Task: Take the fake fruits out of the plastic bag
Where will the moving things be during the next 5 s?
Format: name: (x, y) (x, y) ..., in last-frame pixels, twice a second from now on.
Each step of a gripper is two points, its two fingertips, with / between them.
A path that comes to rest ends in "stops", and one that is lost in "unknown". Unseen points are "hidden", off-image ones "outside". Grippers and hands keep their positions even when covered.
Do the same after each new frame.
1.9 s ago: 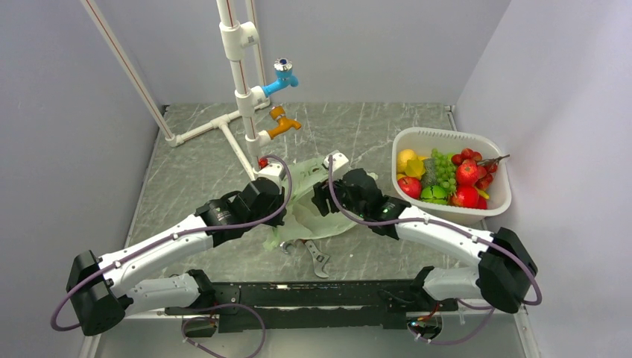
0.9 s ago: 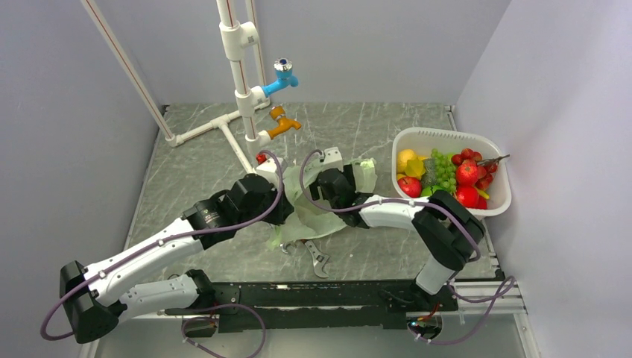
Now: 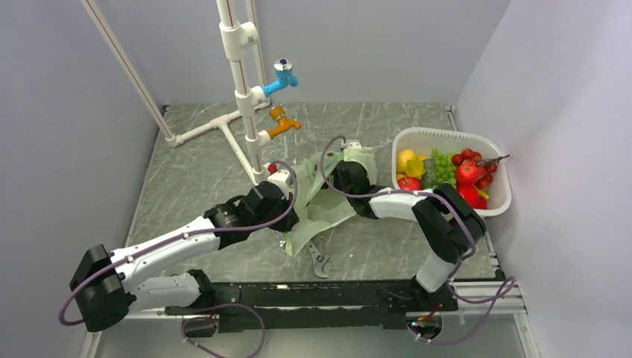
pale green plastic bag: (324, 199) (324, 205) (323, 206) (322, 207) (324, 204) (325, 202) (324, 204) (322, 205) (323, 210) stops
bumpy green fake fruit: hidden hidden hidden hidden hidden (335, 196) hidden hidden hidden (331, 219) (330, 220)
robot's left gripper: (298, 219)/(298, 219) (286, 215)/(286, 215) (286, 220)/(286, 220) (291, 222)/(291, 222) (304, 191)/(304, 191) (309, 203)/(309, 203) (291, 230)/(291, 230) (288, 228)/(288, 228) (292, 227)/(292, 227) (289, 230)/(289, 230) (293, 233)/(293, 233)
robot's right gripper: (324, 174)/(350, 172) (318, 224)/(343, 217) (328, 200)/(348, 197) (332, 194)/(354, 191) (324, 188)/(350, 183) (317, 186)/(343, 179) (321, 197)/(345, 189) (320, 191)/(340, 184) (315, 209)/(330, 203) (314, 221)/(336, 210) (316, 220)/(339, 207)

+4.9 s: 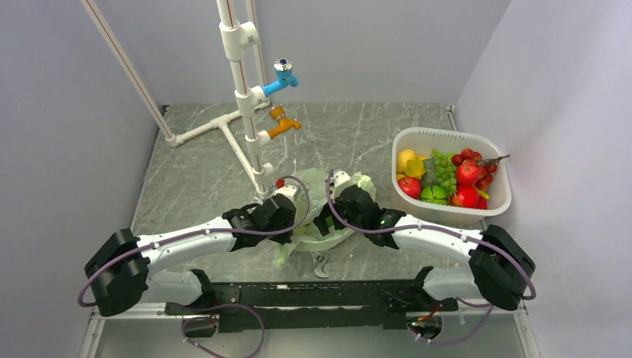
pale green plastic bag: (321, 212) (322, 212) (323, 213) (323, 213) (323, 213) (321, 212) (320, 212) (320, 211) (320, 208) (321, 203) (322, 199)
bumpy green fake fruit: (330, 222) (329, 217) (328, 216) hidden hidden hidden hidden hidden hidden hidden (332, 191)
robot's right gripper: (315, 220)/(338, 207) (321, 217)/(345, 209) (317, 207)/(342, 210) (318, 221)/(342, 217) (314, 214)/(333, 206) (311, 211)/(333, 201) (309, 209)/(330, 199) (311, 213)/(329, 205) (311, 203)/(330, 194) (312, 210)/(330, 201) (322, 195)/(341, 185)

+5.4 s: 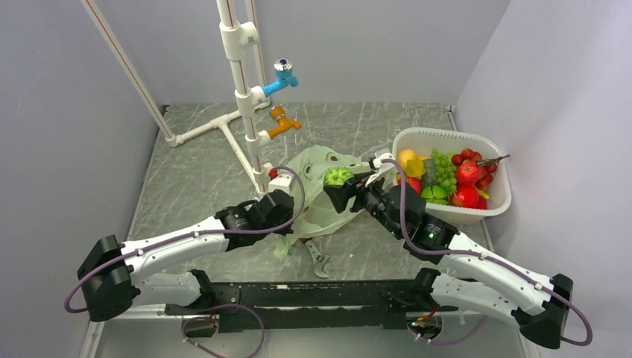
pale green plastic bag: (324, 195) (325, 200) (326, 201) (328, 202) (327, 204) (326, 205) (327, 205) (332, 194) (337, 171) (328, 165) (315, 152)
bumpy green fake fruit: (338, 179) (334, 196) (324, 201) (327, 182) hidden hidden hidden hidden hidden (425, 144) (425, 144)
robot's left gripper: (293, 220)/(293, 220) (292, 216)/(292, 216) (292, 217)/(292, 217) (292, 219)/(292, 219) (289, 221)/(289, 221) (285, 223)/(285, 223) (290, 218)/(290, 218) (292, 204)/(292, 204) (303, 164)/(305, 164) (280, 181)/(307, 193) (255, 204)/(283, 213)
robot's right gripper: (326, 185)/(346, 176) (324, 204)/(342, 196) (308, 228)/(316, 218) (352, 155)/(372, 155) (406, 155)/(424, 168) (415, 145)/(435, 163) (414, 141)/(437, 160) (389, 140)/(414, 153) (360, 159)/(382, 163) (340, 180)/(363, 181) (314, 140)/(334, 143)

